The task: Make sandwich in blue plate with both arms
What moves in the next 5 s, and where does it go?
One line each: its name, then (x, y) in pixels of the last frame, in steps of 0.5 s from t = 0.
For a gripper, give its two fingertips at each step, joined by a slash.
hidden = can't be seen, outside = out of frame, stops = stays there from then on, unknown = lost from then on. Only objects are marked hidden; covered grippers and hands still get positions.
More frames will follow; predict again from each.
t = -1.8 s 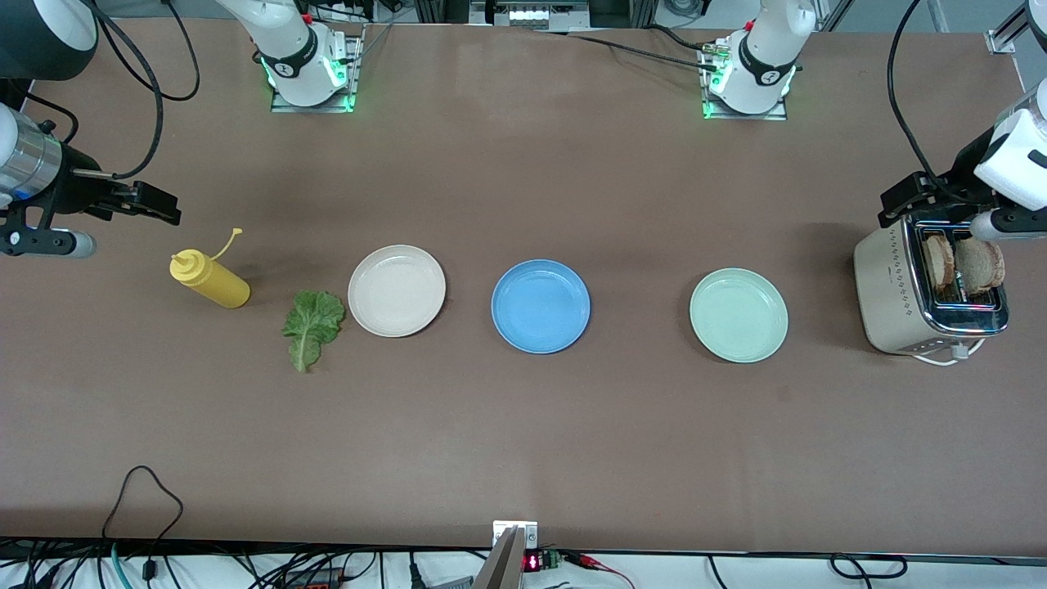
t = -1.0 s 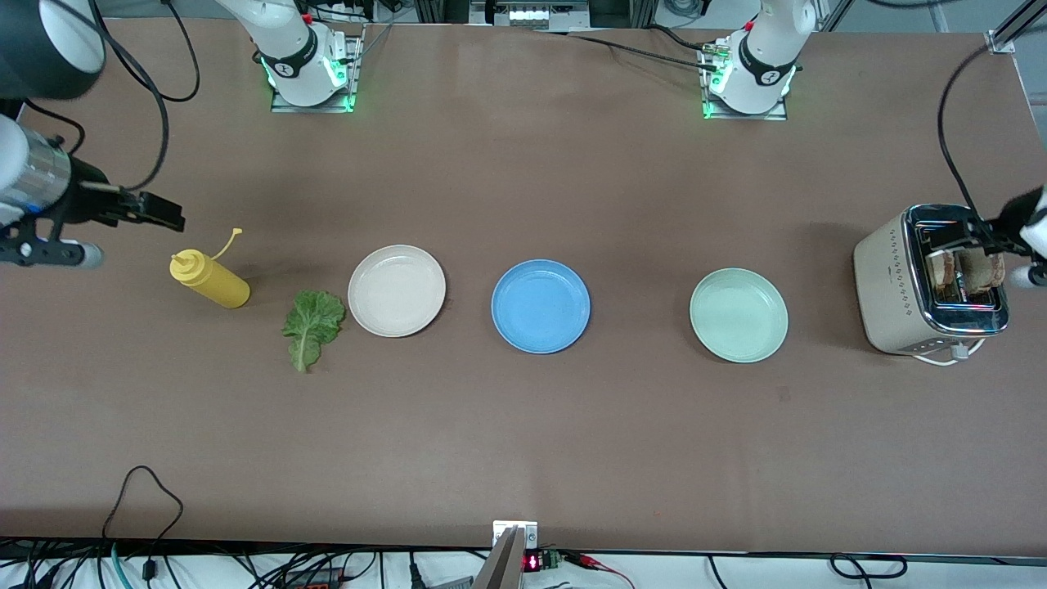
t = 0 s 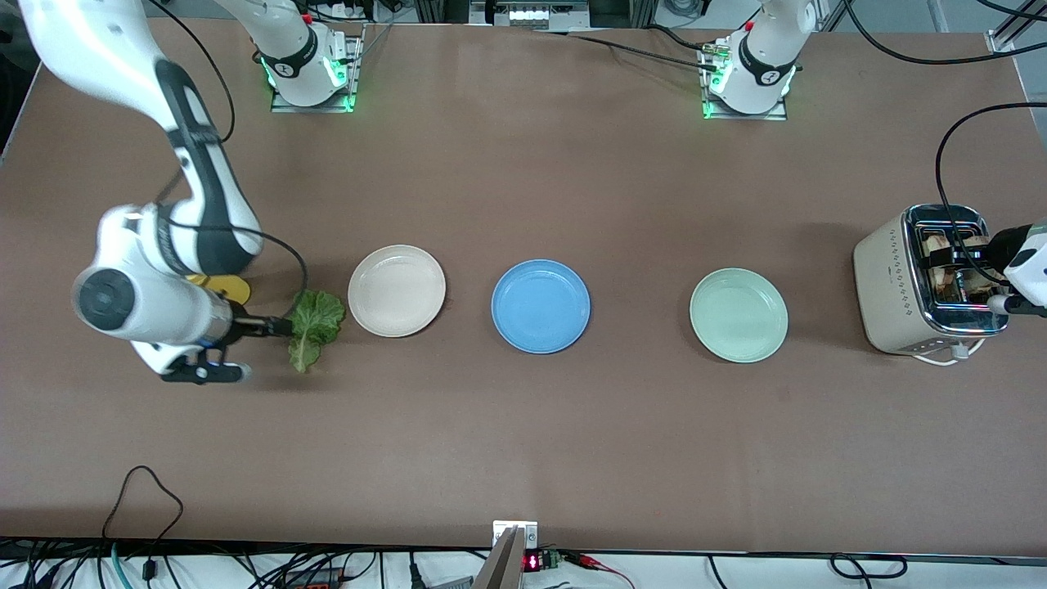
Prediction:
bread slice: (937, 265) (937, 265) (953, 240) (893, 227) (745, 246) (602, 282) (541, 302) (527, 302) (528, 297) (538, 302) (543, 306)
green lettuce leaf: (312, 326) (315, 323) (315, 321) (313, 321) (310, 320) (297, 305) (290, 271) (352, 254) (376, 255) (386, 260) (427, 271)
robot's left gripper: (924, 264)/(955, 264) (929, 263)/(944, 263) (954, 256)/(959, 256) (954, 195)/(959, 196) (761, 245)/(765, 247) (590, 268)/(594, 269) (548, 298)/(551, 298) (533, 294)/(536, 294) (534, 288)/(536, 288) (540, 299)/(568, 298) (562, 305)/(599, 306)
robot's right gripper: (238, 331)/(285, 332) (284, 354)/(326, 356) (286, 356)/(317, 359) (300, 357)/(302, 357) (299, 356)/(301, 356) (281, 347)/(283, 347) (263, 306)/(265, 306) (329, 290)/(330, 291) (351, 292)/(352, 293) (354, 297)/(356, 298) (414, 293)/(415, 294)

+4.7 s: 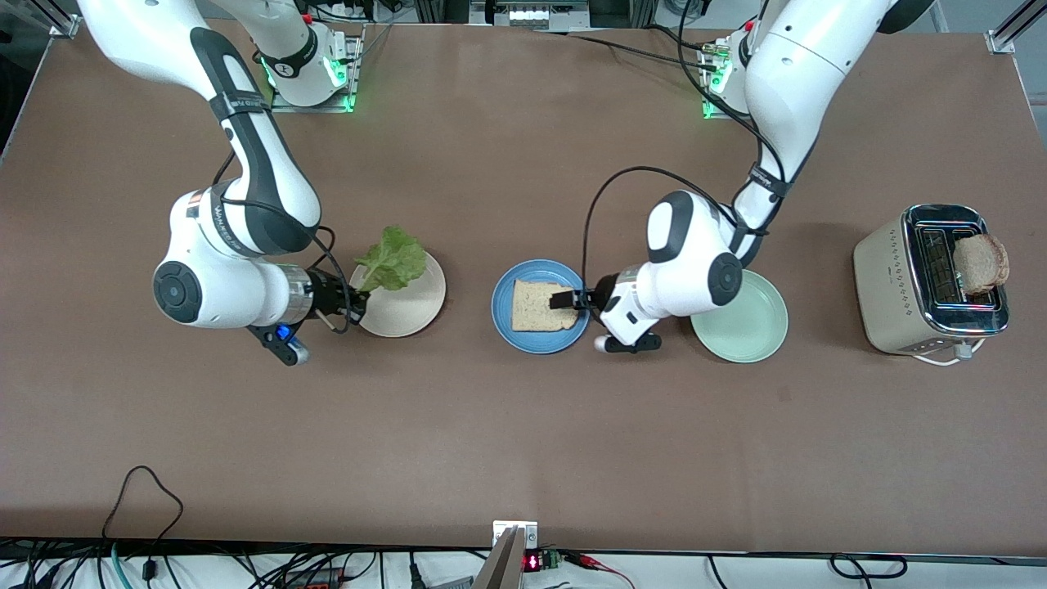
green lettuce leaf: (391, 262) (452, 278) (513, 294) (549, 305) stops
robot's left gripper: (551, 304)/(587, 303) (590, 300)/(631, 305) (751, 303)/(802, 305) (858, 283)/(923, 281) (884, 268)/(951, 265) (879, 244)/(947, 241) (876, 245)/(942, 241) (880, 241)/(947, 241) (881, 238)/(948, 236) (883, 236)/(950, 234) (883, 230)/(950, 227)
robot's right gripper: (365, 296)/(366, 297) (454, 295)/(455, 296) (502, 315)/(503, 317) (517, 317)/(518, 321) (498, 309)/(510, 341) (379, 289)/(410, 323) (244, 256)/(289, 271) (153, 229)/(201, 220) (102, 243)/(141, 209) (126, 270)/(154, 229) (151, 281)/(174, 241)

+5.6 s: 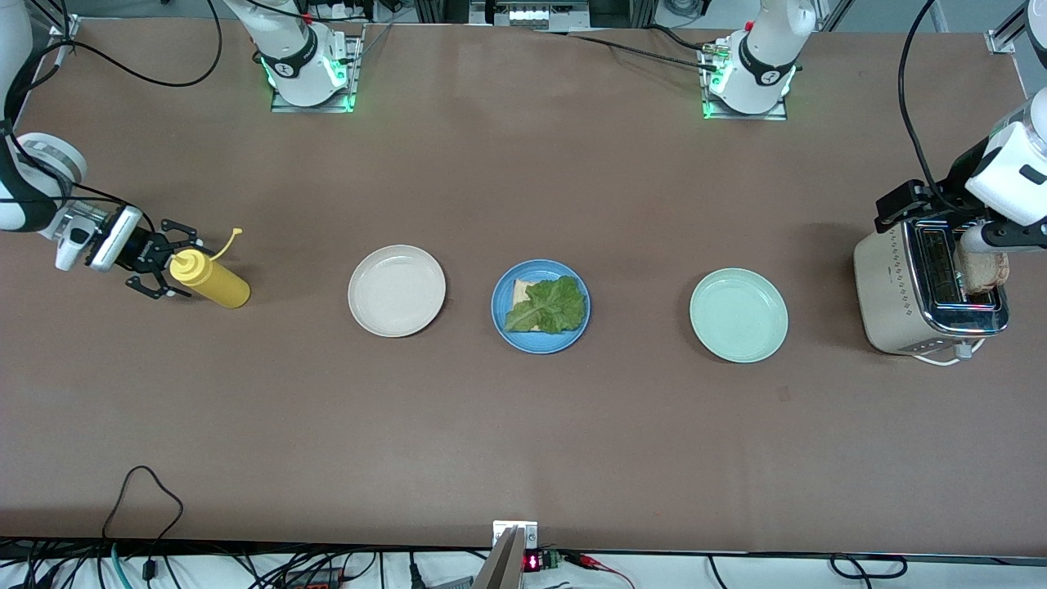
yellow squeeze bottle: (211, 278) (211, 278) (211, 279) (214, 285) (222, 291) (244, 294) (326, 282) (416, 264) (452, 269) (471, 278) (456, 280)
robot's right gripper: (192, 294)/(213, 256) (202, 300)/(222, 262) (214, 305)/(234, 266) (222, 309)/(236, 282) (217, 328)/(232, 301) (246, 316)/(264, 287) (316, 301)/(336, 275) (397, 281)/(414, 257) (439, 285)/(453, 262) (460, 293)/(472, 271) (440, 307)/(455, 286)

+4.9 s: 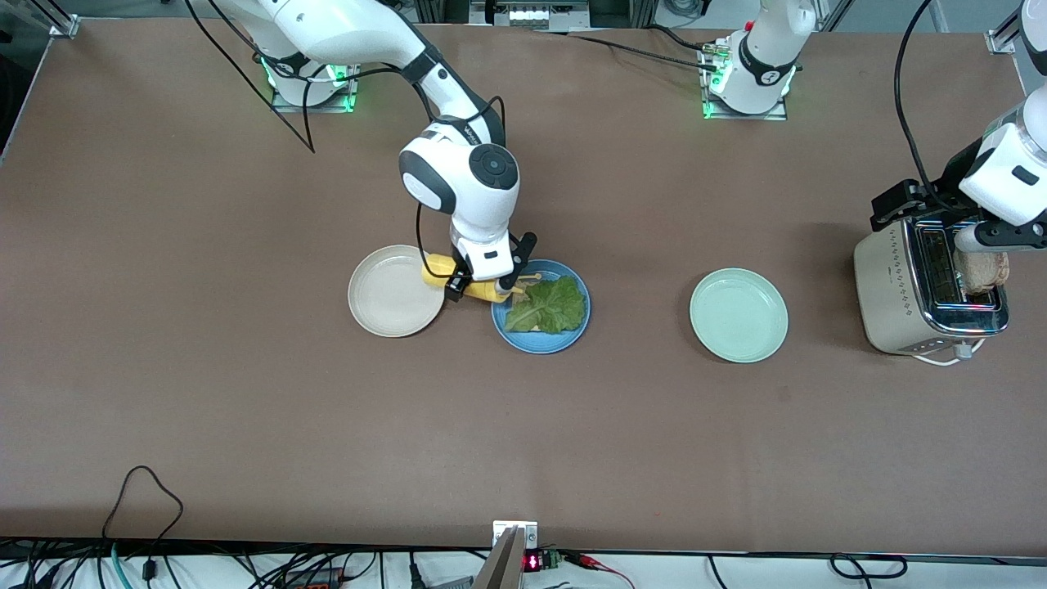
bread slice: (980, 265) (980, 265) (980, 265) (980, 265) (980, 265) (980, 265) (984, 262) (966, 237) (811, 261) (655, 286) (551, 293)
yellow squeeze bottle: (471, 280) (370, 284) (282, 274) (228, 262) (211, 259) (196, 259) stops
robot's left gripper: (875, 225)/(939, 223) (940, 232)/(1004, 230) (983, 256)/(1041, 262) (974, 261)/(1025, 269) (971, 259)/(1017, 267) (975, 263)/(989, 266) (1002, 257)/(1008, 258) (984, 227)/(989, 229) (790, 267)/(794, 269) (653, 285)/(656, 287) (562, 291)/(566, 293)
robot's right gripper: (452, 300)/(465, 279) (354, 310)/(373, 284) (270, 294)/(285, 264) (233, 285)/(241, 256) (225, 279)/(232, 252) (212, 277)/(219, 251) (212, 279)/(219, 255) (203, 287)/(216, 246) (195, 290)/(209, 248) (176, 291)/(192, 249) (179, 285)/(193, 243)

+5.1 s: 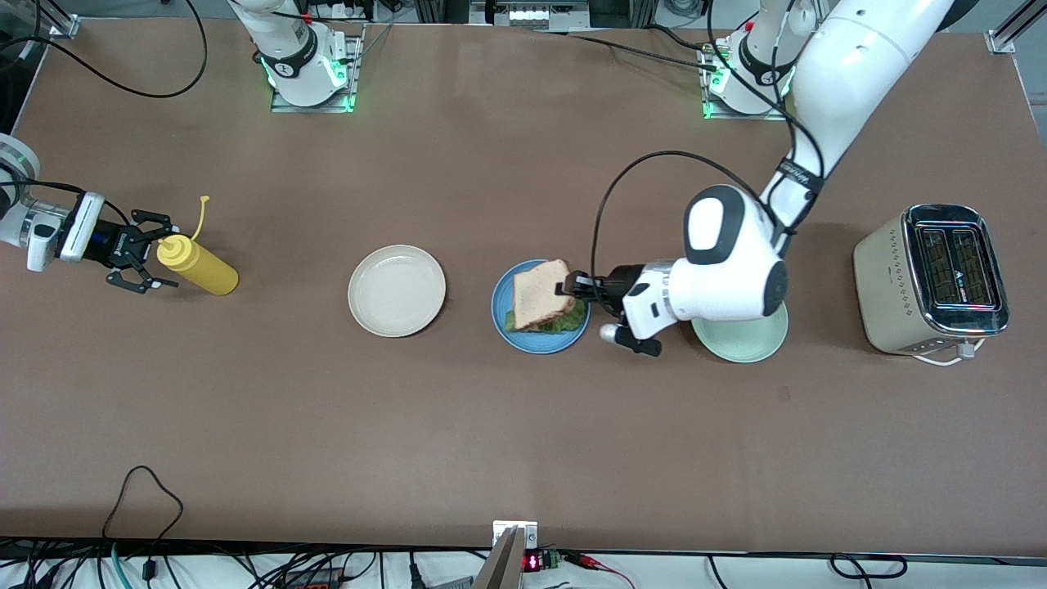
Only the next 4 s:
robot's left gripper: (556, 290)/(560, 291) (552, 293)/(555, 294) (552, 296)/(555, 297) (555, 308)/(571, 313) (578, 326)/(606, 336) (636, 319)/(666, 334) (727, 314)/(775, 329) (888, 279)/(952, 284) (873, 228)/(937, 232)
robot's right gripper: (179, 284)/(193, 242) (168, 277)/(182, 235) (101, 269)/(118, 224) (43, 265)/(68, 214) (71, 229)/(127, 196) (84, 207)/(150, 196) (88, 211)/(156, 207) (104, 228)/(170, 224) (104, 228)/(170, 224)

